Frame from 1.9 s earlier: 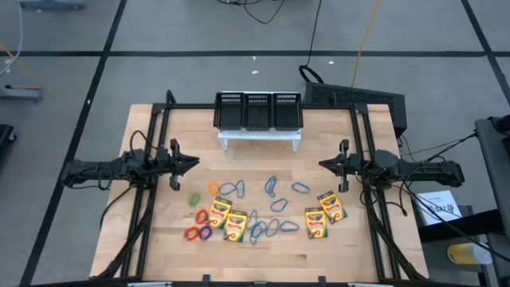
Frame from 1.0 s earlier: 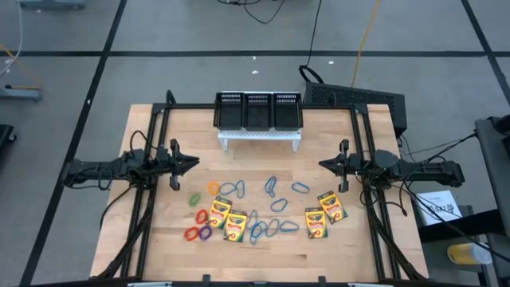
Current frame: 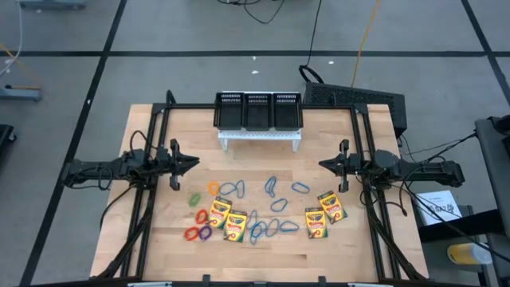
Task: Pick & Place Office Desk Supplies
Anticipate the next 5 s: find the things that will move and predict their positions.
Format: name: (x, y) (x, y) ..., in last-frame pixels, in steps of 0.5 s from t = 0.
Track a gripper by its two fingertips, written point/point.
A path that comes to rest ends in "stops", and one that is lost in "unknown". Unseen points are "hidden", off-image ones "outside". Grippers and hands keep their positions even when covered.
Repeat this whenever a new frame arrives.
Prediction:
robot's right gripper: (319, 165)/(319, 165) (319, 165)/(319, 165) (321, 162)/(321, 162) (323, 160)/(323, 160) (335, 182)/(335, 182) (334, 196)/(325, 184) (304, 204)/(302, 188) (324, 204)/(335, 195) (327, 213)/(338, 204) (326, 211)/(338, 202) (335, 210)/(347, 201)

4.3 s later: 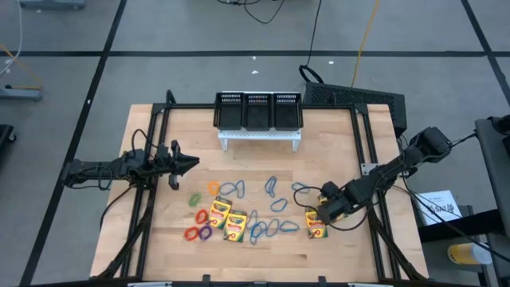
yellow crayon box: (332, 206) (334, 206) (336, 206) (337, 206) (333, 205) (327, 198) (324, 193) stops
robot's right gripper: (328, 213)/(340, 204) (334, 212)/(346, 203) (340, 206)/(353, 197) (336, 208)/(347, 199) (329, 207)/(341, 199) (320, 196)/(330, 187) (320, 209)/(324, 196) (313, 194)/(320, 182) (312, 189)/(316, 176) (314, 189)/(316, 184) (313, 187)/(313, 187)

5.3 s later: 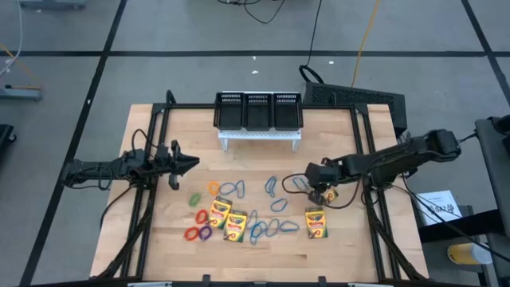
yellow crayon box: (322, 189) (307, 185) (292, 181) (286, 155) (279, 129) (277, 113) (281, 111) (285, 111) (287, 114) stops
robot's right gripper: (310, 184)/(310, 184) (299, 180)/(299, 180) (286, 175)/(286, 175) (282, 160)/(282, 160) (278, 128)/(278, 128) (274, 91)/(274, 91) (280, 92)/(280, 92) (280, 98)/(280, 98) stops

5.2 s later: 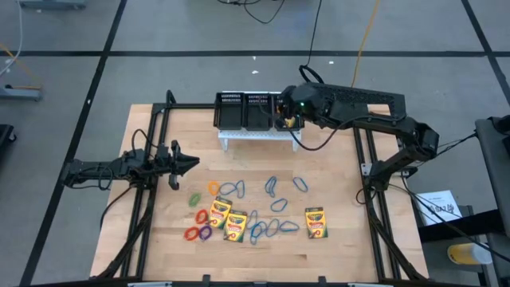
yellow crayon box: (316, 222) (316, 222) (316, 222) (316, 222) (316, 222) (316, 222) (316, 222) (316, 224) (316, 226) (309, 223) (299, 208)
blue rubber band: (289, 226) (289, 226) (289, 226) (289, 226) (289, 226) (289, 226) (289, 226) (289, 226) (289, 226) (289, 226) (286, 216)
robot's right gripper: (276, 102)/(279, 98) (266, 142)/(269, 132) (292, 192)/(292, 180) (313, 200)/(315, 191) (315, 208)/(315, 199) (318, 215)/(316, 206) (319, 216)/(318, 208) (318, 213)/(317, 210) (321, 212)/(321, 212) (313, 211)/(313, 211) (306, 207)/(306, 207)

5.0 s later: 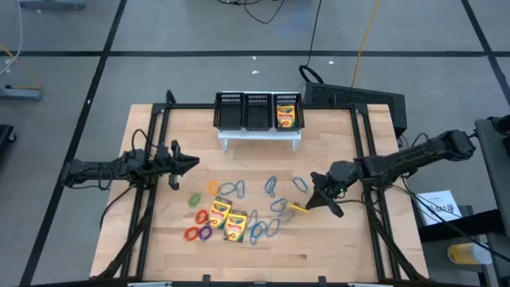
yellow crayon box: (299, 208) (292, 187) (286, 171) (285, 150) (285, 121) (287, 115) stops
robot's right gripper: (306, 207)/(306, 207) (299, 188)/(299, 188) (296, 173)/(296, 173) (298, 155)/(298, 155) (299, 113)/(299, 113) (305, 97)/(305, 97) (304, 108)/(304, 108) (307, 112)/(307, 112) (304, 117)/(304, 117) (301, 116)/(301, 116) (298, 111)/(298, 110)

